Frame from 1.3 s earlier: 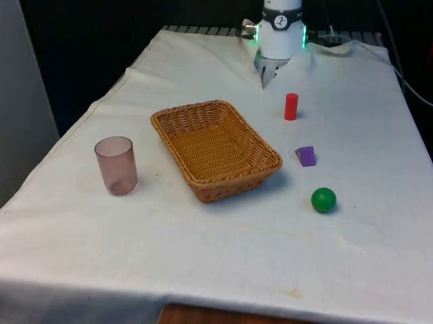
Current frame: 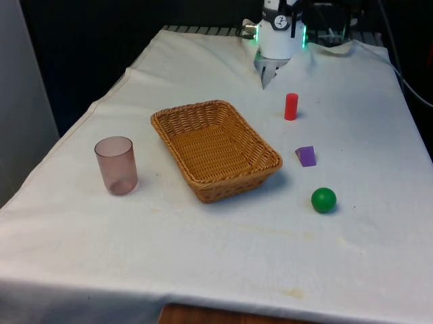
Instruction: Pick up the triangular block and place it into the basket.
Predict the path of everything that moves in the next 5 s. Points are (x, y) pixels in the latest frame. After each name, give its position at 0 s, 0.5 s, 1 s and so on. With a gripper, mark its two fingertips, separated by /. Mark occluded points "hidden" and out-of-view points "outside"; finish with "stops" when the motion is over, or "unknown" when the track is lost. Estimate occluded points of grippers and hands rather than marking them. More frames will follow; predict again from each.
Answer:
purple triangular block: (306, 156) (306, 156) (306, 156) (306, 156) (306, 156) (306, 156) (305, 156) (303, 156) (304, 140) (301, 116) (285, 107)
black two-finger gripper: (292, 38)/(346, 38) (309, 57)/(360, 59) (315, 81)/(366, 85) (311, 102)/(361, 108) (299, 121)/(347, 126) (287, 139)/(332, 142) (284, 152)/(321, 154) (294, 160)/(311, 159) (294, 142)/(312, 143) (291, 120)/(310, 121) (275, 111)/(294, 111)

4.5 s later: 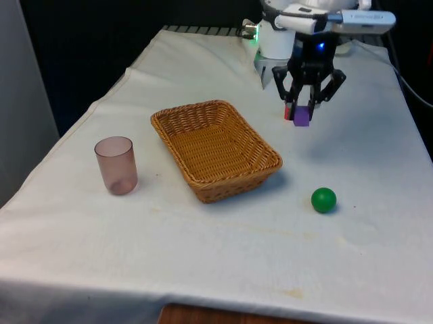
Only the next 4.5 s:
purple triangular block: (301, 116) (285, 107) (270, 97) (245, 104) (217, 115) (211, 128) (205, 140) (199, 153) stops
black two-finger gripper: (291, 120)/(310, 121) (275, 111)/(294, 111) (260, 101)/(278, 102) (235, 108)/(253, 109) (208, 119)/(226, 120) (201, 129)/(228, 131) (195, 140)/(230, 143) (188, 150)/(232, 154) (190, 130)/(236, 132) (193, 108)/(241, 110)

